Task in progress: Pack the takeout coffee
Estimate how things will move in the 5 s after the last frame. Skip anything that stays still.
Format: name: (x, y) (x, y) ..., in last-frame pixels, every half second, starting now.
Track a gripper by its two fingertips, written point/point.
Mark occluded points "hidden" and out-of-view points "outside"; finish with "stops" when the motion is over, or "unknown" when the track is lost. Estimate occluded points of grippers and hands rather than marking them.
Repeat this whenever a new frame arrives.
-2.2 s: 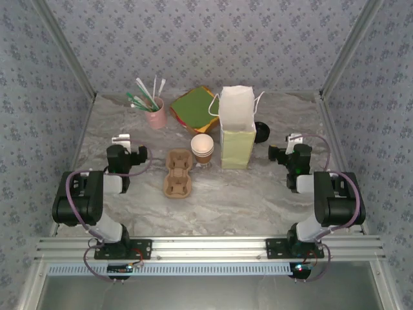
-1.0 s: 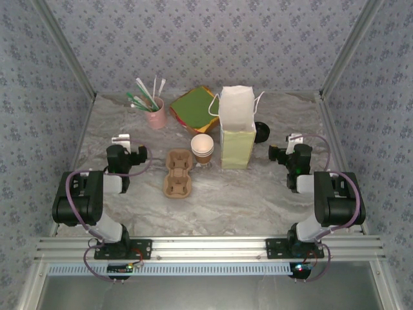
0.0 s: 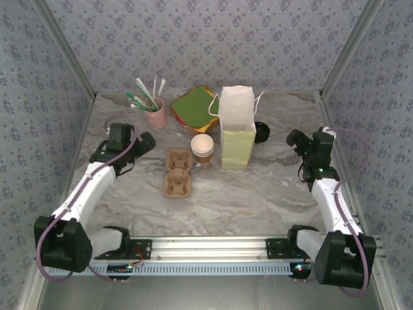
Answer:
brown paper cup: (203, 147) (203, 147) (203, 147) (203, 146) (203, 145) (197, 132) (202, 158) (207, 183) (209, 187) stops
robot's left gripper: (129, 153)/(149, 141) (173, 141)/(187, 136) (190, 144)/(194, 143) (191, 145)/(193, 145) (192, 143)/(192, 143) (186, 133)/(186, 133) (183, 148)/(184, 148) (194, 180)/(195, 180) (198, 184)/(198, 184) (191, 185)/(204, 184) (188, 178)/(212, 177)
robot's right gripper: (295, 134)/(314, 148) (285, 134)/(305, 146) (277, 136)/(298, 145) (277, 136)/(298, 145) (277, 136)/(298, 145) (275, 137)/(296, 145) (274, 130)/(291, 137) (271, 128)/(282, 133) (267, 128)/(275, 132) (266, 131)/(273, 133) (267, 131)/(270, 132)

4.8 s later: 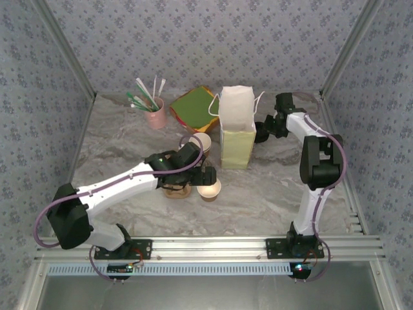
black plastic lid: (259, 132) (259, 130) (262, 122) (261, 128) (260, 134) (260, 134) (260, 132) (261, 127) (269, 126) (277, 130) (249, 175)
robot's left gripper: (188, 178)/(211, 178) (188, 177)/(211, 176) (185, 175)/(208, 173) (184, 173)/(207, 171) (184, 172)/(207, 171) (184, 172)/(206, 170) (183, 172)/(206, 170) (183, 172)/(206, 169) (183, 164)/(206, 161) (192, 140)/(212, 135) (206, 131)/(221, 126)
robot's right gripper: (266, 130)/(272, 132) (268, 132)/(269, 132) (272, 125)/(272, 125) (270, 131)/(271, 131) (268, 131)/(272, 132) (268, 130)/(272, 131) (270, 132)/(270, 132) (270, 127)/(270, 127) (277, 129)/(277, 129) (286, 135)/(286, 135) (262, 133)/(262, 133)

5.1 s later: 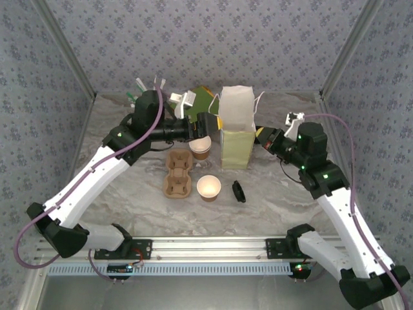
black plastic lid: (239, 191) (235, 194) (235, 194) (235, 194) (235, 191) (236, 187) (237, 183) (236, 153) (235, 117) (219, 103) (216, 103)
robot's left gripper: (207, 130)/(221, 125) (200, 138)/(217, 132) (183, 158)/(202, 153) (179, 161)/(198, 157) (179, 161)/(198, 157) (178, 164)/(197, 160) (177, 163)/(197, 160) (190, 142)/(205, 135) (207, 120)/(213, 108) (213, 111)/(214, 97) (214, 109)/(212, 94)
robot's right gripper: (258, 132)/(258, 132) (257, 146)/(259, 147) (245, 183)/(251, 185) (244, 188)/(250, 189) (244, 191)/(249, 192) (242, 192)/(247, 193) (246, 190)/(246, 190) (258, 159)/(258, 159) (238, 121)/(238, 121) (222, 107)/(222, 107) (217, 106)/(217, 106)

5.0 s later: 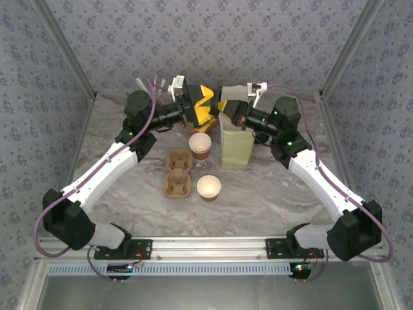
black plastic lid: (216, 103) (216, 103) (216, 103) (214, 106) (207, 137) (203, 166) (205, 181) (208, 186) stops
robot's left gripper: (214, 109)/(213, 94) (215, 109)/(213, 94) (216, 108)/(214, 95) (212, 112)/(212, 100) (193, 137)/(202, 131) (193, 165)/(208, 168) (196, 178)/(211, 183) (199, 181)/(213, 188) stops
robot's right gripper: (217, 106)/(217, 106) (217, 106)/(217, 106) (217, 106)/(217, 106) (219, 104)/(223, 112) (235, 120)/(248, 127) (237, 160)/(256, 164) (241, 169)/(261, 173) (241, 173)/(262, 177) stops

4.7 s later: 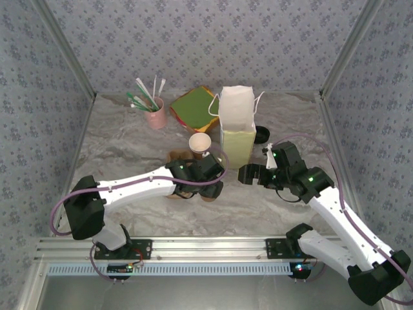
robot's left gripper: (202, 181)/(217, 188) (202, 181)/(216, 187) (200, 181)/(215, 188) (201, 179)/(216, 186) (202, 179)/(216, 186) (203, 181)/(217, 188) (203, 182)/(218, 190) (201, 181)/(220, 190) (195, 171)/(214, 175) (191, 182)/(202, 181) (196, 184)/(206, 183)
robot's right gripper: (240, 175)/(261, 179) (240, 175)/(261, 179) (240, 175)/(260, 179) (239, 175)/(259, 179) (239, 175)/(259, 179) (239, 175)/(259, 179) (239, 175)/(259, 179) (238, 176)/(259, 179) (231, 181)/(249, 183) (220, 187)/(232, 188) (217, 186)/(227, 187)

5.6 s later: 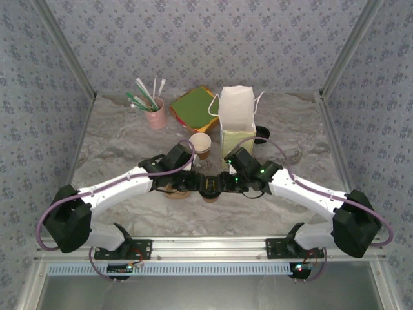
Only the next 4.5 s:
robot's right gripper: (216, 187)/(224, 187) (216, 187)/(225, 187) (214, 180)/(222, 181) (213, 178)/(220, 178) (214, 179)/(220, 179) (216, 180)/(224, 180) (218, 188)/(225, 188) stops

